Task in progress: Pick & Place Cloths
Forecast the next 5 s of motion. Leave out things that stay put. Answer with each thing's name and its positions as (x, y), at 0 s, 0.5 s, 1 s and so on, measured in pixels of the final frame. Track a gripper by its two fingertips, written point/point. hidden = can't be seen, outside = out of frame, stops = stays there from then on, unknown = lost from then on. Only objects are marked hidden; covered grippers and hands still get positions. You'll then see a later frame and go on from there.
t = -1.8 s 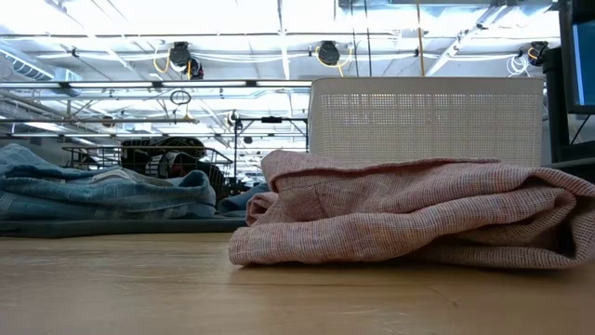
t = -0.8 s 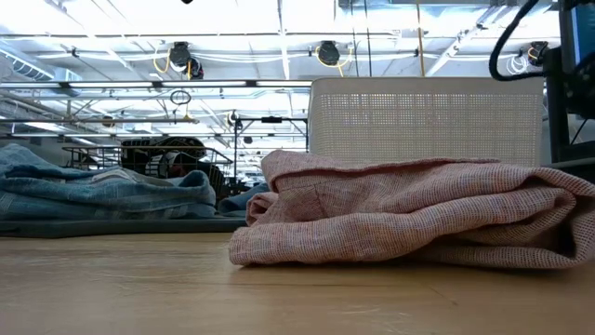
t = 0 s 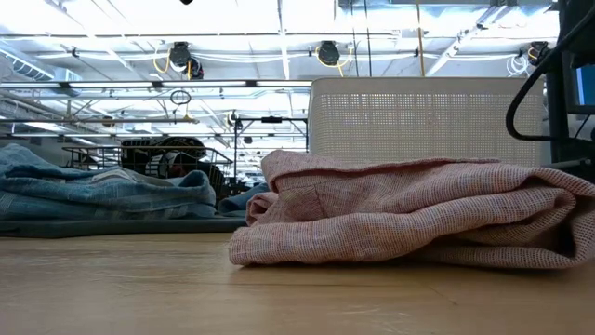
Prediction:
dark navy sock: hidden hidden hidden (544, 26) hidden (454, 10) (375, 30) (360, 37) (360, 39) hidden hidden

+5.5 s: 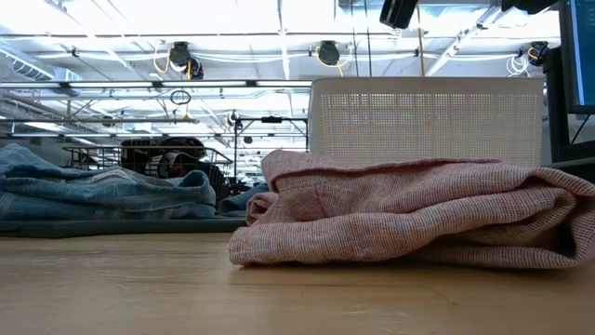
robot's left gripper: outside outside outside outside outside outside outside outside outside (248, 7)/(251, 0) (261, 100)/(268, 101)

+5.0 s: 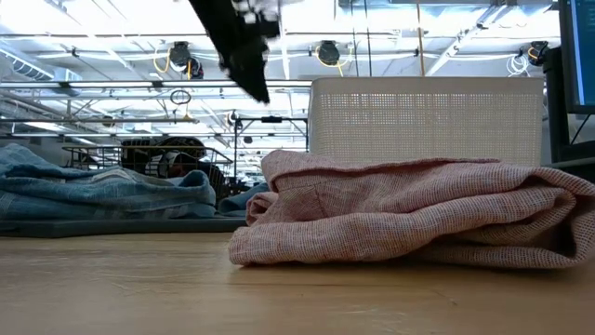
blue-gray sock: (255, 201) (255, 201) (255, 201) (255, 202) (256, 195) (259, 172) (262, 150) (242, 56) hidden hidden hidden
robot's left gripper: (261, 100)/(268, 101) (262, 151)/(272, 151) (267, 168)/(273, 170) (260, 180)/(268, 185) (254, 194)/(260, 200) (258, 197)/(258, 197) (261, 126)/(261, 126) outside outside outside outside

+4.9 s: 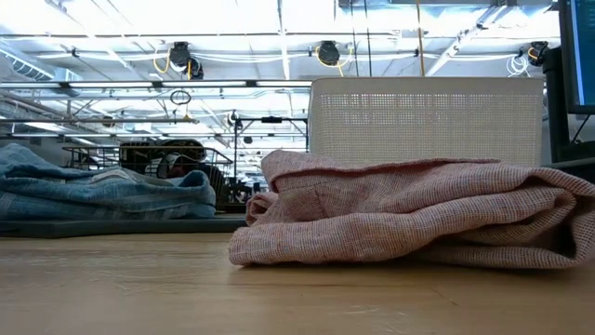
pink woven cloth: (416, 213) (416, 213) (416, 213) (416, 213) (416, 213) (416, 213) (416, 213) (416, 213) (416, 213) (413, 212) (399, 207)
robot's right gripper: outside outside outside outside outside outside outside (570, 26)/(480, 56) (537, 137)/(447, 133) (529, 231)/(444, 211) (541, 279)/(493, 265)

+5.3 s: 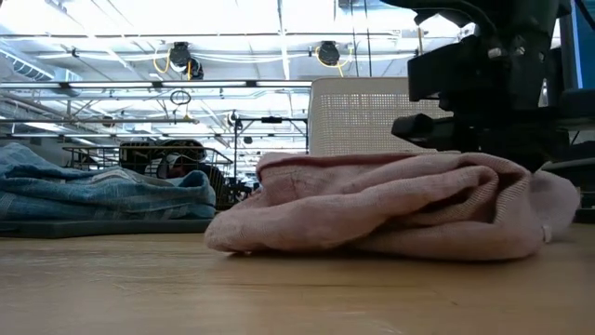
pink woven cloth: (396, 206) (437, 117) (460, 23) hidden hidden (348, 11) hidden hidden hidden hidden hidden
robot's left gripper: outside outside outside outside outside outside outside outside (237, 1)/outside (239, 6)/outside (240, 14)/outside
robot's right gripper: (524, 273)/(514, 270) (523, 113)/(513, 119) outside outside outside outside (392, 28)/(392, 32) (421, 71)/(421, 72) (420, 119)/(419, 119) (429, 150)/(429, 151) (429, 149)/(429, 150)

